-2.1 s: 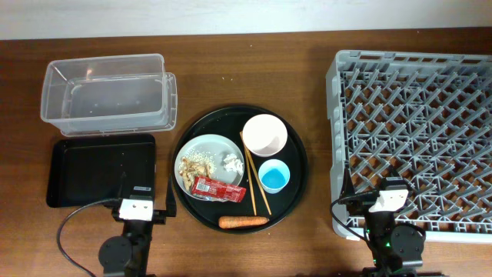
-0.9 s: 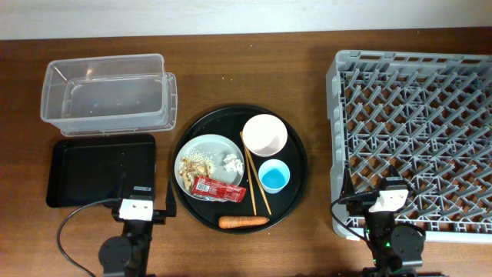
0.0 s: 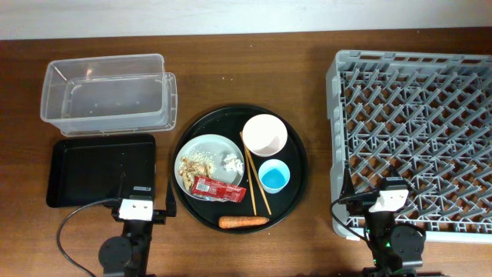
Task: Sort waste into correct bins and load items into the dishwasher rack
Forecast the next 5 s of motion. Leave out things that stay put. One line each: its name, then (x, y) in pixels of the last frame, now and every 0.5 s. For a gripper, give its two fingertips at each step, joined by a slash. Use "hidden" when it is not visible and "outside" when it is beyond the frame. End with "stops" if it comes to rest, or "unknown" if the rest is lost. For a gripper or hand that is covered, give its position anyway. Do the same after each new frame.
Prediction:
crumpled white tissue: (233, 163) (233, 163) (233, 163) (233, 163) hidden hidden hidden hidden (102, 176) (105, 147) (108, 113)
robot's left gripper: (126, 173)/(169, 176) (126, 174)/(168, 174) (131, 161)/(172, 160) (173, 137)/(209, 142) (216, 156)/(239, 164) (235, 164)/(239, 166) (225, 160)/(227, 161) (117, 171)/(117, 171) (99, 176)/(99, 176) (93, 88)/(93, 88) (104, 86)/(119, 78)
robot's right gripper: (347, 168)/(388, 166) (352, 171)/(393, 171) (353, 175)/(395, 176) (348, 177)/(390, 177) stops

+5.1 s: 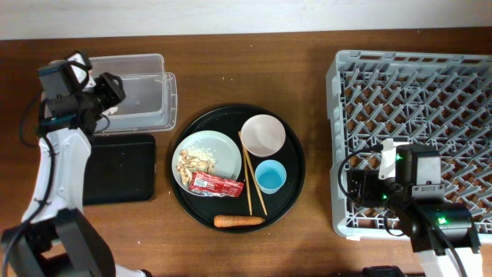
red wrapper: (216, 185) (216, 185) (216, 181) (215, 174) (213, 169) (213, 172) (213, 172) (218, 171) (211, 138) (186, 110) (151, 96)
robot's left gripper: (109, 90)/(123, 82) (200, 176)/(224, 166) (202, 192)/(224, 177) (208, 188)/(219, 180) (214, 185)/(217, 183) (196, 158)/(218, 172) (198, 170)/(212, 179) (208, 179)/(211, 180) (212, 160)/(212, 160) (130, 77)/(130, 77) (122, 84)/(142, 84)

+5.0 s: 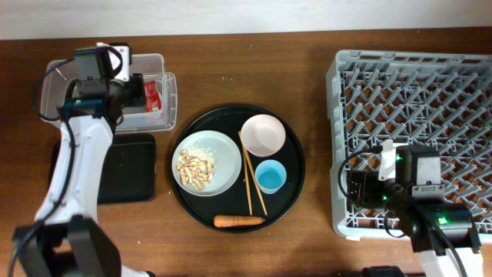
blue cup: (270, 176) (269, 176) (266, 178) (275, 144) (287, 131) (295, 137) (305, 139) (419, 161) (468, 185) (471, 192) (468, 194)
robot's left gripper: (122, 84)/(142, 84) (247, 146)/(263, 157) (256, 171)/(259, 173) (262, 117)/(262, 117) (286, 131)/(286, 131) (288, 132)/(288, 132) (271, 126)/(278, 129) (177, 126)/(198, 128) (176, 126)/(197, 128) (173, 130)/(198, 133) (150, 138)/(177, 134)
robot's right gripper: (348, 179)/(390, 179) (348, 179)/(390, 179) (348, 180)/(390, 181) (317, 149)/(350, 138) (294, 156)/(309, 126) (296, 153)/(305, 132) (301, 149)/(312, 136) (418, 155)/(437, 164) (482, 181)/outside (462, 125)/(486, 155) (284, 124)/(302, 122)

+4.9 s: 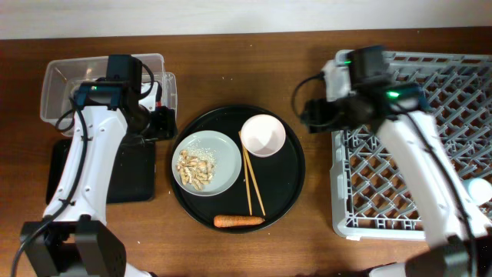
pale pink bowl: (263, 135) (262, 136) (365, 72) (446, 80) (469, 96) (445, 110) (440, 112) stops
wooden chopstick: (252, 174) (251, 174) (266, 170) (268, 169) (268, 169) (268, 169) (268, 169) (272, 166) (282, 158) (327, 142) hidden
robot's right gripper: (304, 118)/(327, 115) (278, 136)/(283, 136) (376, 72)/(376, 72) outside (478, 103)/(478, 103) (431, 123)/(470, 134) (274, 142)/(309, 134) (256, 177)/(276, 169) (274, 171)/(274, 171) (354, 149)/(354, 149) (346, 145)/(360, 146)

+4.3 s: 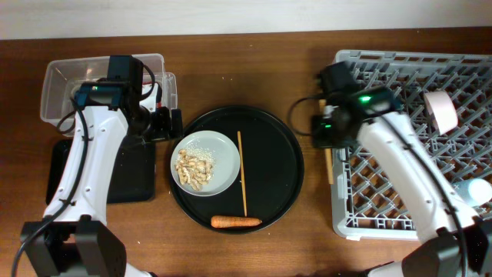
wooden chopstick: (242, 174) (242, 174) (242, 174) (244, 174) (253, 173) (265, 171) (270, 171) (270, 171) (272, 172) (330, 163) (352, 167)
robot's right gripper: (324, 139)/(324, 139) (349, 161)/(354, 161) (284, 144)/(299, 141) (242, 184)/(257, 181) (255, 180)/(258, 180) (284, 150)/(284, 150) (296, 136)/(312, 135) (257, 171)/(279, 171) (272, 173)/(272, 173) (323, 145)/(324, 145) (349, 169)/(353, 169)

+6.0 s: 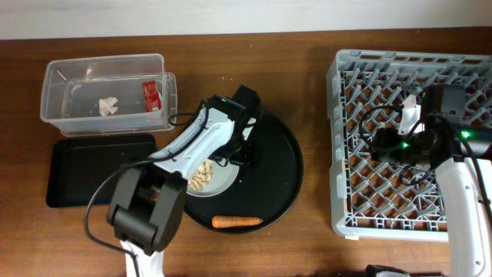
light grey plate: (204, 164) (204, 164) (203, 165) (194, 158) (148, 167) (119, 167) (120, 151) (116, 144) (153, 145) (207, 148) (239, 150)
rice and food scraps: (193, 169) hidden hidden (181, 164) (136, 177) (111, 181) (113, 178) (113, 178) stops
robot's left gripper: (223, 160)/(254, 167) (228, 170)/(255, 173) (236, 170)/(236, 170) (228, 164)/(228, 164) (173, 146)/(173, 146) (152, 154)/(152, 154) (134, 143)/(134, 143) (115, 132)/(115, 132) (114, 135)/(114, 135) (233, 140)/(233, 140) (257, 157)/(276, 167)

